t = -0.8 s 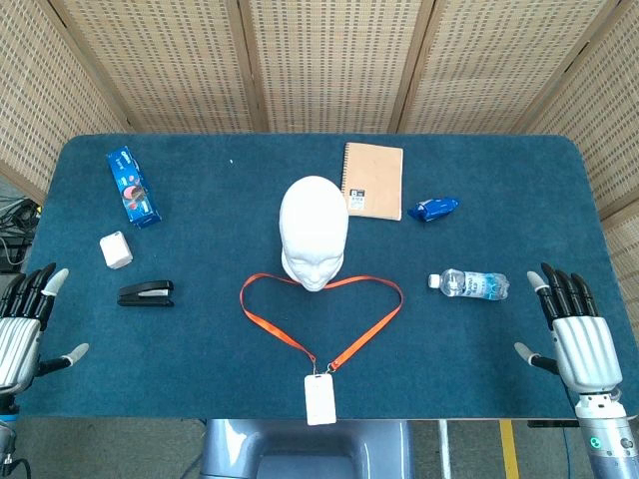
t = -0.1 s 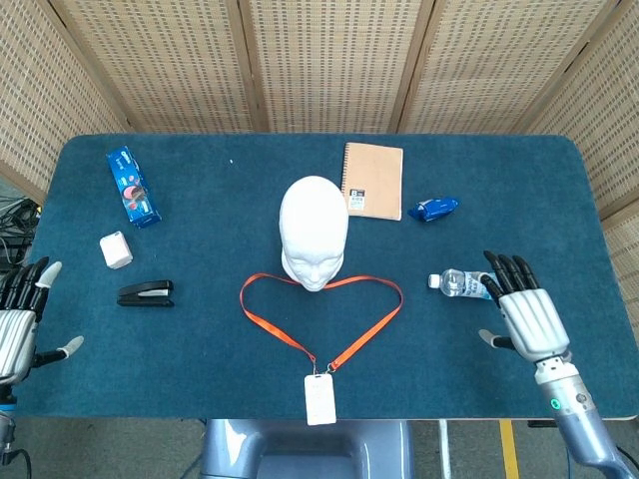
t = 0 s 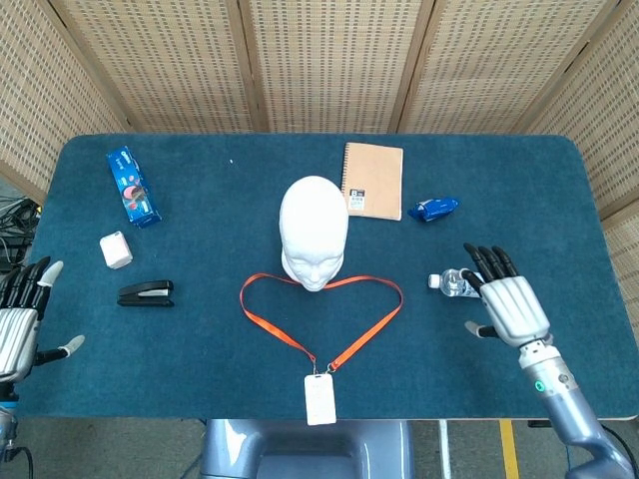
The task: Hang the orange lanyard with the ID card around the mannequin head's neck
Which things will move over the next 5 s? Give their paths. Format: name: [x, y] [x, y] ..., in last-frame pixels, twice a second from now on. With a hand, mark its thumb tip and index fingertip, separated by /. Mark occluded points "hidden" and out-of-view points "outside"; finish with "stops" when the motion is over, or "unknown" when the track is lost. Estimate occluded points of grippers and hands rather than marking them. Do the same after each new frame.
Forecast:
left robot hand: [83, 337]/[62, 262] [86, 332]/[67, 258] [85, 331]/[67, 257] [85, 330]/[66, 256] [86, 331]/[68, 257] [103, 327]/[91, 254] [189, 306]/[195, 259] [236, 282]/[244, 259] [256, 280]/[263, 266] [261, 282]/[264, 275] [263, 286]/[265, 280]
right robot hand: [466, 323]/[463, 273] [401, 290]/[393, 263] [386, 290]/[380, 269] [378, 289]/[373, 274] [378, 287]/[375, 277] [380, 286]/[377, 278] [376, 285]/[373, 278] [374, 283]/[372, 277] [373, 282]/[372, 276] [373, 284]/[372, 278] [372, 290]/[371, 284]

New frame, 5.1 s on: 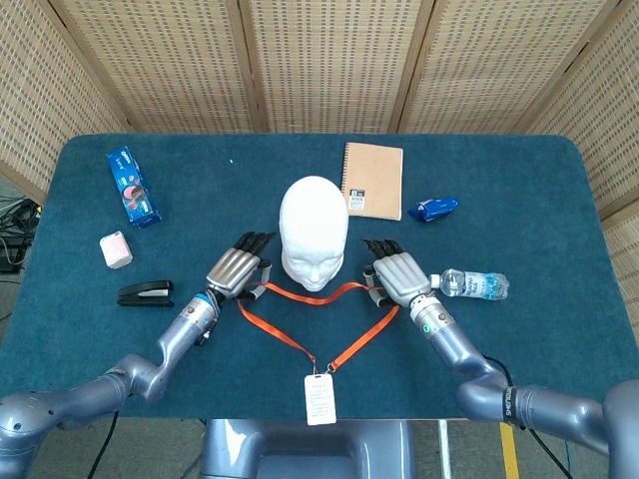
orange lanyard with ID card: [318, 348] [316, 353] [311, 310] [310, 273] [316, 247] [323, 246] [324, 263] stops
left robot hand: [263, 287]/[265, 281] [243, 294]/[246, 288] [241, 256]/[243, 250] [238, 220]/[238, 213] [239, 192]/[240, 180] [249, 180]/[245, 135] [232, 191]/[218, 107] [158, 249]/[143, 169] [113, 295]/[93, 218] [106, 302]/[86, 226] [106, 301]/[86, 225]
right robot hand: [371, 291]/[370, 285] [367, 304]/[364, 298] [367, 264]/[366, 257] [371, 225]/[371, 219] [383, 188]/[383, 181] [392, 171]/[397, 136] [416, 185]/[433, 107] [466, 239]/[462, 183] [419, 299]/[399, 261] [368, 326]/[349, 297] [355, 336]/[336, 312]

